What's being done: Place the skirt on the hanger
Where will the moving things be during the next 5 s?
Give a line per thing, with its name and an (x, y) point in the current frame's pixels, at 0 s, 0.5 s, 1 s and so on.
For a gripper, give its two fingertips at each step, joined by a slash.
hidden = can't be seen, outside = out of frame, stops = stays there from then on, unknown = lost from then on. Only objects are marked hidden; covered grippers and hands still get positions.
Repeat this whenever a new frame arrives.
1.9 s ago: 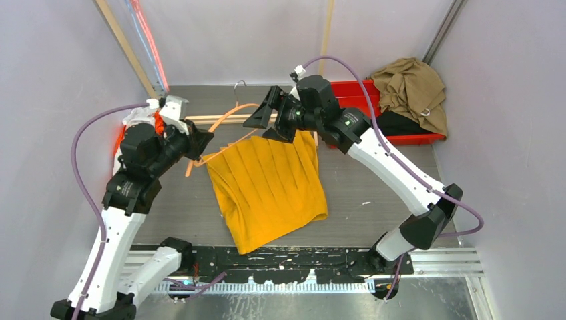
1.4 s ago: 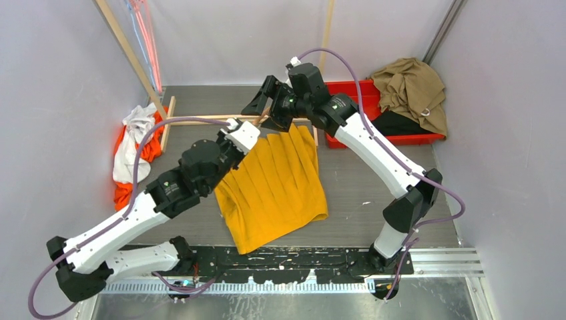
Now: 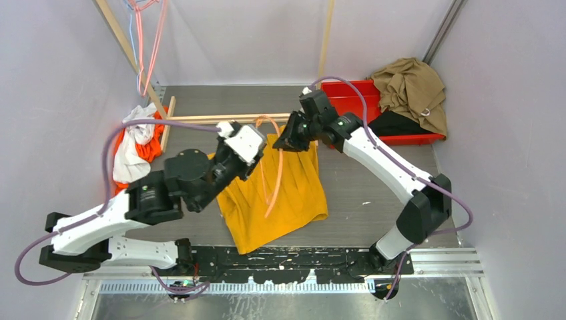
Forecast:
yellow pleated skirt: (267, 186) (267, 186) (267, 186) (267, 186) (267, 184) (268, 181) (270, 179) (273, 179) (276, 177) (278, 170) (279, 156)
orange hanger: (271, 162) (321, 186) (351, 204) (349, 211) (343, 222) (341, 244) (329, 244) (311, 228) (298, 203) (289, 171) (290, 151)
robot's left gripper: (258, 134)/(268, 144) (276, 201)/(284, 212) (281, 218)/(296, 242) (285, 217)/(294, 228) (291, 210)/(291, 211) (294, 174)/(295, 175) (297, 171)/(297, 172) (305, 165)/(306, 166) (309, 173)/(309, 174) (309, 177)/(310, 178) (310, 169)/(315, 174)
robot's right gripper: (275, 147)/(277, 148) (344, 172)/(346, 173) (357, 197)/(360, 198) (353, 202)/(356, 203) (350, 208)/(352, 209) (347, 237)/(349, 237) (336, 235)/(338, 235) (313, 216)/(316, 217) (295, 197)/(297, 196) (293, 182)/(296, 180) (296, 166)/(299, 164)

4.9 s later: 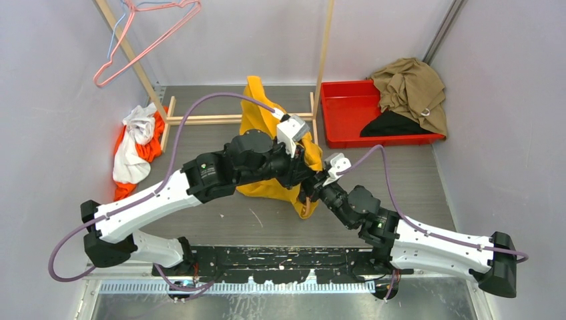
yellow pleated skirt: (279, 155) (283, 164) (281, 162) (281, 162) (281, 161) (282, 159) (282, 157) (284, 146) (286, 131) (284, 129) (285, 115)
orange hanger: (288, 150) (299, 157) (297, 156) (297, 156) (298, 155) (299, 153) (299, 150) (297, 141) (293, 129) (289, 124) (288, 111)
robot's left gripper: (312, 171)/(315, 175) (287, 158)/(300, 170) (292, 140)/(317, 161) (290, 137)/(310, 155) (288, 131)/(306, 146) (300, 143)/(314, 155) (278, 136)/(293, 143) (289, 145)/(306, 156) (263, 94)/(289, 105) (292, 98)/(321, 103) (309, 105)/(313, 105)
robot's right gripper: (296, 168)/(299, 167) (302, 158)/(304, 156) (301, 158)/(303, 156) (303, 160)/(305, 158) (305, 161)/(308, 159) (308, 159)/(310, 157) (309, 158)/(312, 156) (308, 154)/(311, 151) (319, 147)/(321, 144) (300, 145)/(303, 143) (292, 143)/(294, 140)

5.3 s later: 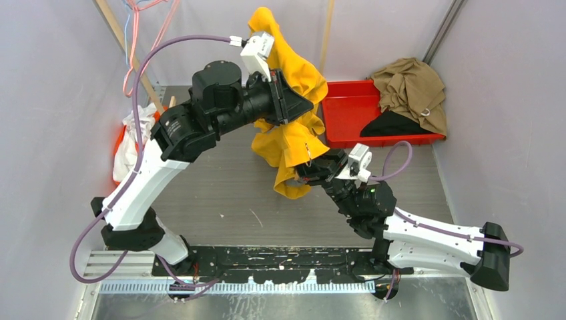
yellow pleated skirt: (287, 105) (290, 101) (292, 96) (285, 94) (280, 91) (281, 86) (280, 87) (276, 88) (275, 93) (282, 99) (285, 102)
orange hanger: (288, 102) (291, 96) (293, 88) (286, 86) (280, 83) (281, 76) (280, 76) (275, 79) (275, 82) (282, 86) (283, 88)
robot's left gripper: (310, 105)/(314, 105) (307, 109)/(310, 111) (306, 104)/(309, 106) (297, 90)/(301, 92) (296, 83)/(300, 84) (303, 70)/(307, 71) (301, 74)/(305, 75) (290, 77)/(294, 77) (299, 77)/(302, 78) (307, 84)/(310, 85) (305, 84)/(308, 84)
robot's right gripper: (287, 142)/(289, 139) (285, 150)/(292, 142) (285, 168)/(299, 153) (308, 171)/(327, 161) (294, 198)/(303, 188) (260, 218)/(271, 203) (247, 194)/(260, 180) (267, 171)/(268, 170) (274, 191)/(274, 191) (270, 196)/(271, 196) (283, 205)/(284, 205)

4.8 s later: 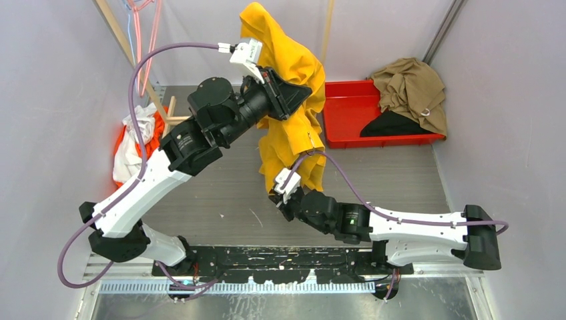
yellow pleated skirt: (287, 98) (284, 107) (284, 108) (275, 107) (267, 106) (268, 102) (266, 102) (260, 102) (247, 129) (250, 163) (281, 178)
orange hanger: (285, 88) (282, 88) (281, 89) (270, 97) (261, 98) (261, 94) (257, 94) (252, 97) (240, 118) (242, 147) (271, 160)
robot's left gripper: (307, 87)/(310, 87) (304, 78)/(308, 79) (301, 84)/(305, 86) (279, 99)/(283, 101) (275, 89)/(278, 91) (276, 87)/(279, 89) (275, 88)/(277, 90) (267, 76)/(270, 78) (249, 88)/(251, 88) (224, 100)/(223, 99) (250, 115)/(248, 114)
robot's right gripper: (270, 196)/(270, 196) (302, 192)/(302, 192) (282, 204)/(294, 188) (301, 179)/(315, 166) (273, 205)/(289, 186) (272, 181)/(288, 169) (287, 178)/(287, 177) (307, 179)/(307, 179) (281, 201)/(282, 201) (271, 203)/(271, 203) (300, 186)/(300, 186)

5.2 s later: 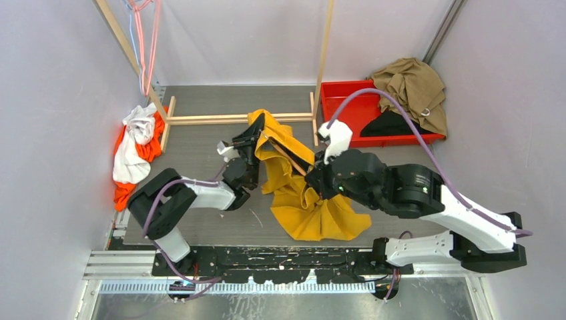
yellow pleated skirt: (302, 183) (309, 196) (315, 196) (317, 197) (317, 196) (317, 196) (316, 195) (316, 180) (317, 180) (316, 178) (314, 173)
orange hanger: (288, 163) (287, 171) (289, 173) (291, 173) (291, 173) (291, 172) (294, 166) (304, 142) (304, 139) (303, 136) (303, 129)
robot's left gripper: (264, 115)/(261, 113) (275, 121)/(272, 119) (280, 123)/(278, 121) (282, 124)/(280, 122) (284, 124)/(282, 122) (288, 124)/(286, 122) (292, 119)/(290, 117) (299, 92)/(294, 84) (271, 117)/(275, 114) (290, 189)/(298, 196) (295, 194)/(302, 202)
robot's right gripper: (306, 178)/(306, 177) (279, 203)/(279, 203) (269, 214)/(282, 202) (298, 181)/(310, 175) (290, 185)/(303, 178) (290, 181)/(306, 174) (296, 177)/(299, 175) (309, 158)/(313, 156) (310, 154)/(314, 153) (307, 142)/(311, 142) (306, 140)/(309, 140)

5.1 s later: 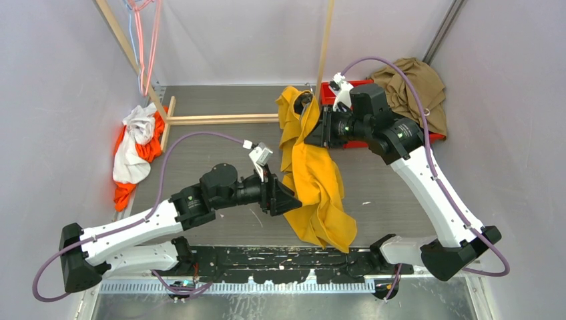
yellow pleated skirt: (314, 172) (314, 174) (311, 175) (302, 171) (301, 162) (306, 163) (309, 157) (310, 130) (299, 88) (305, 82) (299, 83)
orange hanger: (302, 128) (303, 130) (304, 132) (302, 128) (304, 123) (308, 119) (299, 109) (290, 82) (289, 44) (295, 36) (293, 41)
robot's left gripper: (295, 194)/(302, 203) (312, 201)/(313, 202) (304, 195)/(305, 195) (279, 175)/(280, 176) (284, 167)/(284, 167) (280, 171)/(281, 171) (261, 151)/(269, 152) (249, 138)/(257, 137) (250, 138)/(256, 138) stops
robot's right gripper: (306, 141)/(309, 140) (305, 141)/(308, 141) (309, 146)/(313, 146) (310, 144)/(313, 144) (313, 143)/(317, 143) (311, 139)/(314, 139) (304, 120)/(308, 119) (295, 97)/(299, 96) (294, 52)/(298, 52) (292, 39)/(295, 40) (293, 48)/(296, 48)

